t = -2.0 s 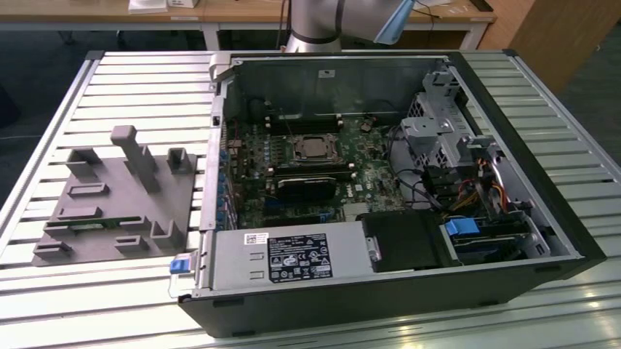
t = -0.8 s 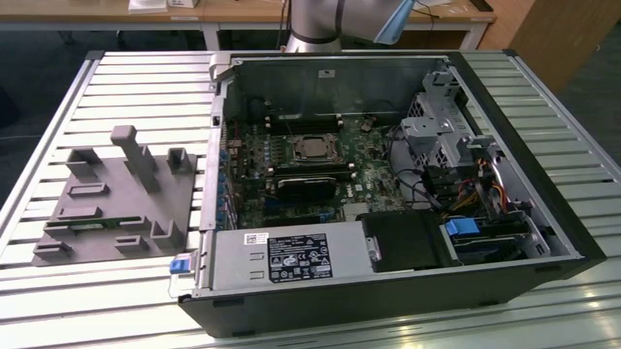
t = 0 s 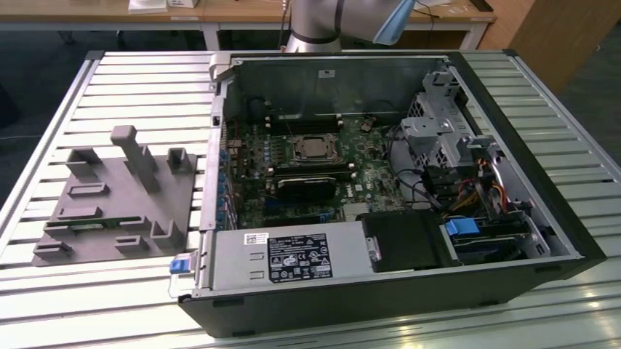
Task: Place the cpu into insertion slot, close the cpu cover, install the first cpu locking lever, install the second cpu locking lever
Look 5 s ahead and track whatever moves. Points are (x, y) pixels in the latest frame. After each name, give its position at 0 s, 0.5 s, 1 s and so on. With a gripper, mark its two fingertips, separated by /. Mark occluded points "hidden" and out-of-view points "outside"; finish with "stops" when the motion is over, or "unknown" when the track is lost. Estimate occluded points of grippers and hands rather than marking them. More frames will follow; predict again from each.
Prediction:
gripper: outside outside outside (323, 6)/(323, 6) (323, 10)/(323, 10) (324, 15)/(324, 15) (324, 21)/(324, 21) (324, 27)/(323, 27) (323, 33)/(323, 33) (323, 40)/(323, 40) (323, 47)/(323, 47)

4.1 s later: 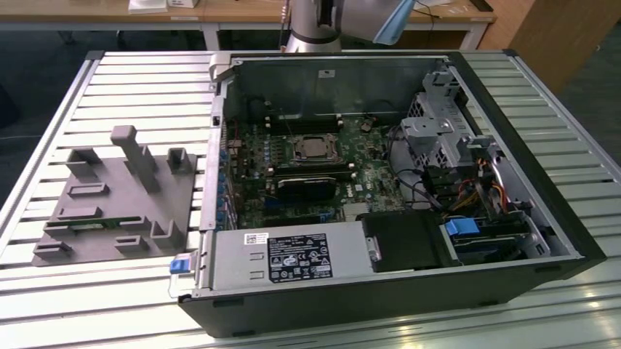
gripper: (323, 34)/(323, 34) (323, 41)/(323, 41) (323, 48)/(323, 48) (322, 54)/(322, 54) (322, 60)/(322, 60) (322, 65)/(321, 65) (321, 75)/(320, 75) (320, 80)/(320, 80) (320, 85)/(320, 85) (319, 89)/(319, 89) (319, 94)/(319, 94)

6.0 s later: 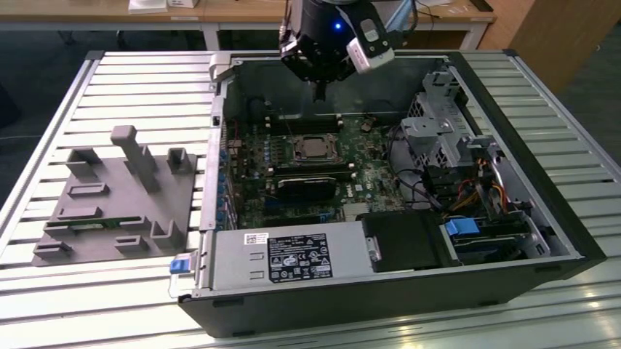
gripper: (318, 103)/(318, 103) (318, 107)/(318, 107) (317, 111)/(317, 111) (317, 116)/(317, 116) (317, 119)/(317, 119) (317, 123)/(317, 123) (317, 128)/(317, 128) (316, 131)/(316, 131) (316, 135)/(316, 135) (316, 139)/(316, 139) (315, 142)/(315, 142)

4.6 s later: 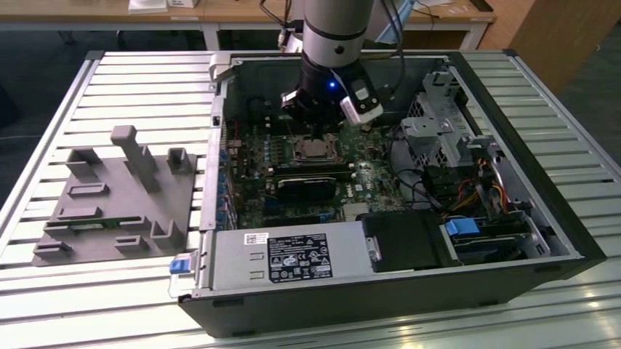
gripper: (316, 140)/(315, 140) (315, 143)/(315, 143) (314, 146)/(314, 146) (313, 150)/(312, 150) (311, 151)/(311, 151) stops

